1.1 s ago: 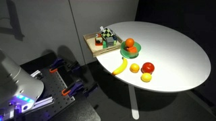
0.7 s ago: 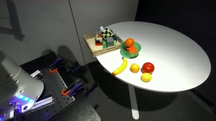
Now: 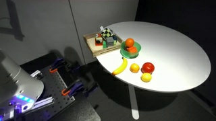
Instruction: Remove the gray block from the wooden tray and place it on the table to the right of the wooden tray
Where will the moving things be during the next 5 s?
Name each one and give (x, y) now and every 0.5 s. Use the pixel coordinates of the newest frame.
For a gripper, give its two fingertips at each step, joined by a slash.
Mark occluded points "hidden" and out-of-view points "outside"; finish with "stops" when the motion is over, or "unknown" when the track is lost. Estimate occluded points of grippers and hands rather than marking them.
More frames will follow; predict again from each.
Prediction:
gripper: outside outside outside outside (94, 5)/(85, 0) (97, 16)/(90, 10) (97, 23)/(91, 16) (97, 24)/(92, 17) (99, 24)/(93, 18) (105, 26)/(99, 20) (107, 31)/(102, 25)

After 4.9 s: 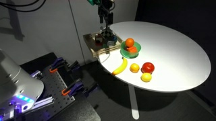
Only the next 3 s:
gripper: (107, 30)/(102, 24) (108, 34)/(103, 27) (108, 37)/(103, 31) (110, 39)/(105, 33) (112, 42)/(108, 36) (113, 43)/(108, 37) (112, 43)/(109, 40)

